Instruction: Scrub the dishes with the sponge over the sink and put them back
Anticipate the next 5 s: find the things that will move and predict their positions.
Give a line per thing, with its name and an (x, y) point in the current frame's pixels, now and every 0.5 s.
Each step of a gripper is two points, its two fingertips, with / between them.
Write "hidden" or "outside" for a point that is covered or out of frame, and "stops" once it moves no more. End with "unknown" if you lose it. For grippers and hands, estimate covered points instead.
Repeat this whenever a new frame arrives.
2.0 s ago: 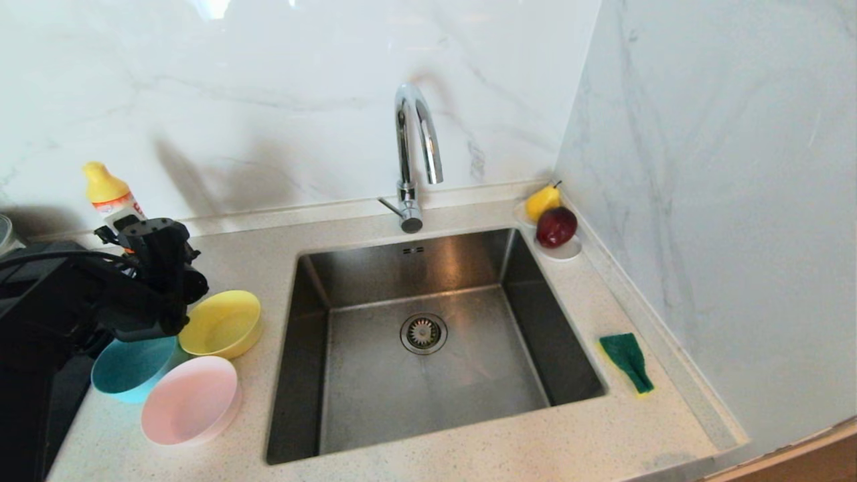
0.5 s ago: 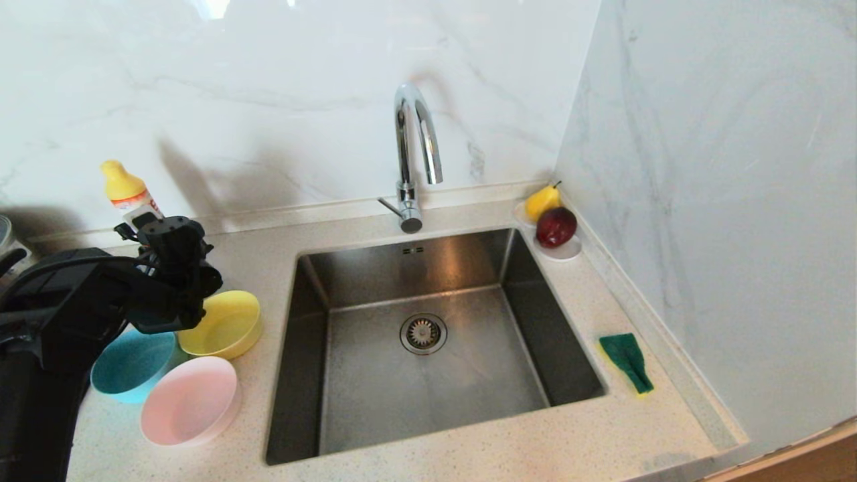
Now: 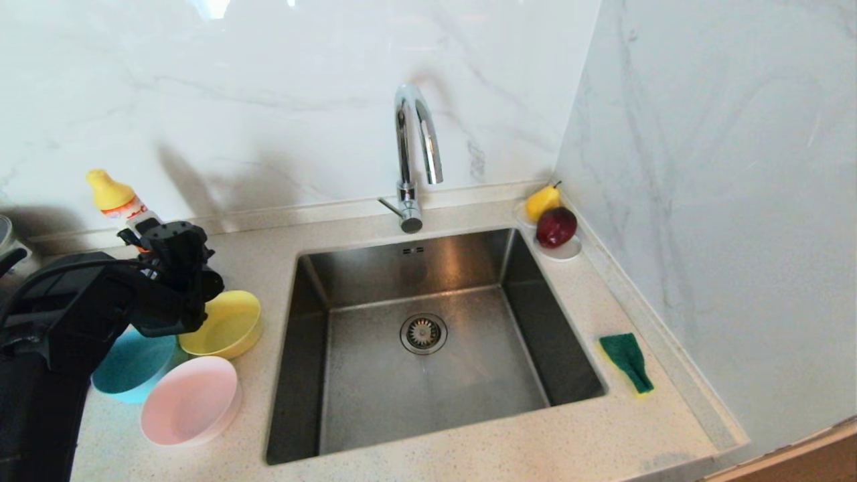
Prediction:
robot's left gripper: (142, 256)/(174, 239) (123, 245)/(170, 220) (59, 193)/(120, 163) outside outside outside (19, 440)/(21, 440) outside outside stops

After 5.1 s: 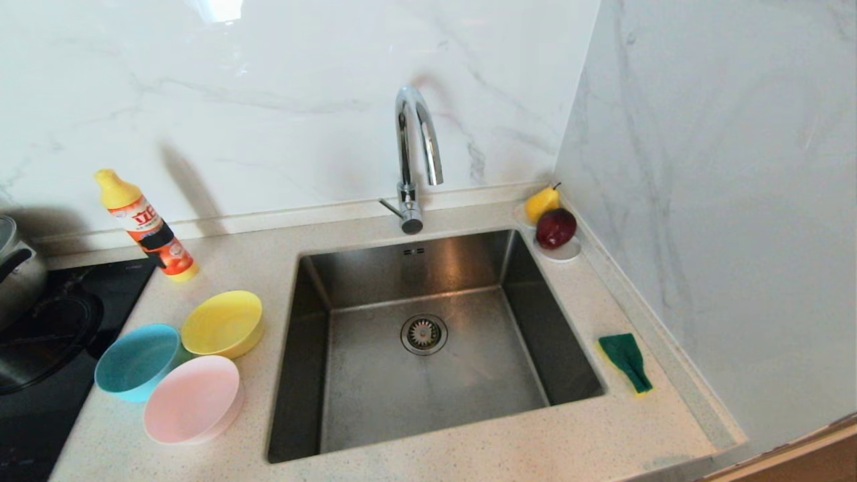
robot's left gripper: outside outside outside outside outside outside (148, 145)/(149, 144) (269, 142)/(269, 142) (318, 163)/(319, 162) (350, 181)/(351, 181) (366, 200)/(367, 200)

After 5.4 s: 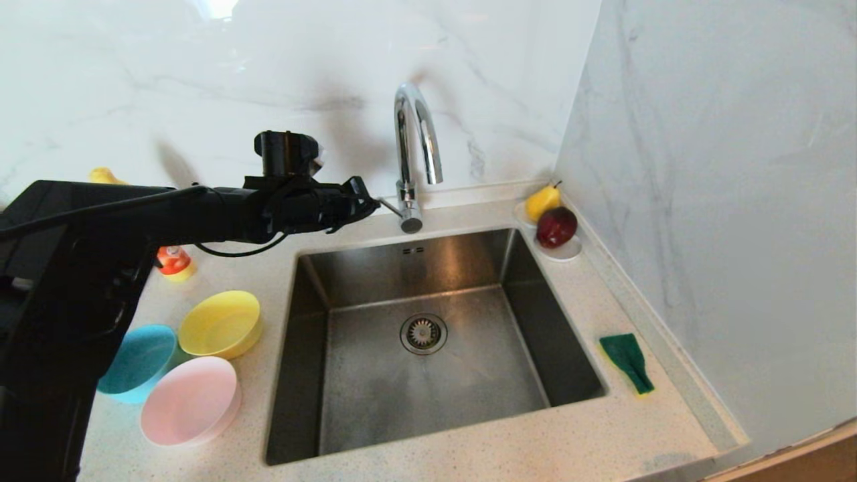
robot's left gripper: (374, 204)/(375, 204) (374, 208)/(374, 208) (372, 188)/(372, 188) (369, 192)/(370, 191) (372, 196)/(372, 196) (371, 186)/(372, 186) (378, 191)/(379, 191) (379, 195)/(380, 195) (382, 203)/(383, 203) (381, 211)/(382, 210) (359, 171)/(360, 171)

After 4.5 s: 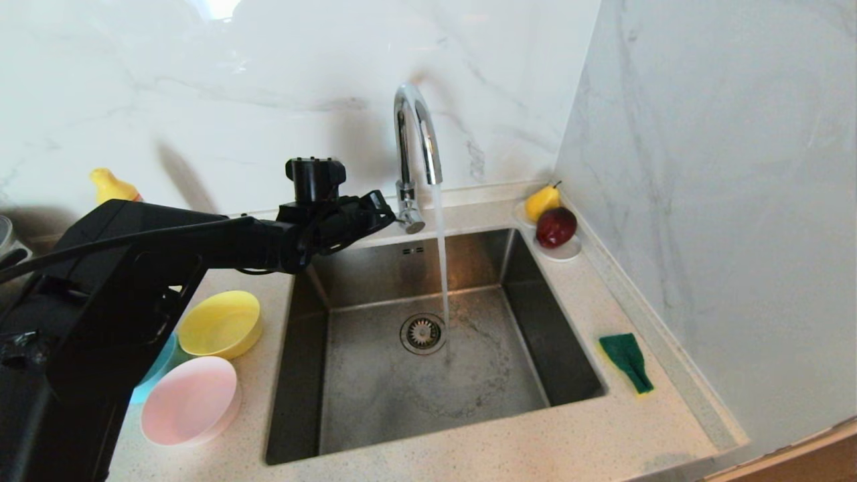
robot's left gripper: (381, 211)/(382, 210) (362, 176)/(363, 176) (289, 99)/(290, 99) (135, 11)/(137, 11) outside outside outside outside stops

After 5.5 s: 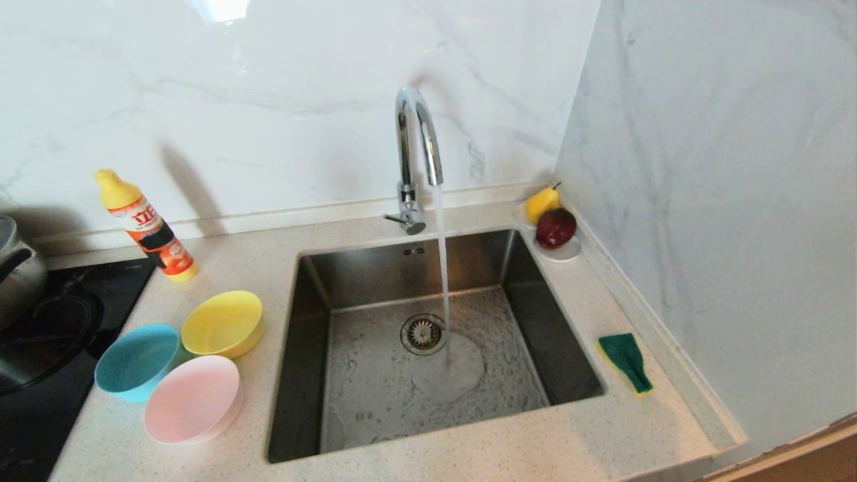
robot's right gripper: outside outside (801, 355)/(802, 355) (744, 377)/(745, 377) (690, 399)/(719, 390) (649, 415)/(701, 399) (625, 422)/(683, 405) (621, 436)/(682, 417) (614, 435)/(675, 417) stops

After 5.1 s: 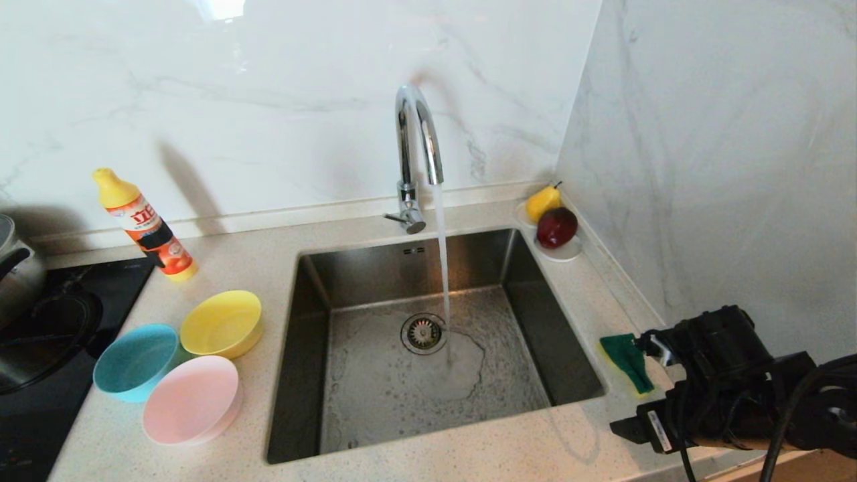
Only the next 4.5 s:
green and yellow sponge: (625, 361) (625, 361) (625, 361) (623, 361) (629, 360) (639, 360) stops
robot's right gripper: (609, 432)/(669, 414) (601, 415)/(659, 400) (606, 408)/(657, 396) (628, 400)/(630, 399) (632, 397)/(633, 396) (631, 398)/(656, 393) (615, 394)/(663, 385) (605, 384)/(660, 374) (620, 381)/(649, 377) (639, 378)/(640, 378)

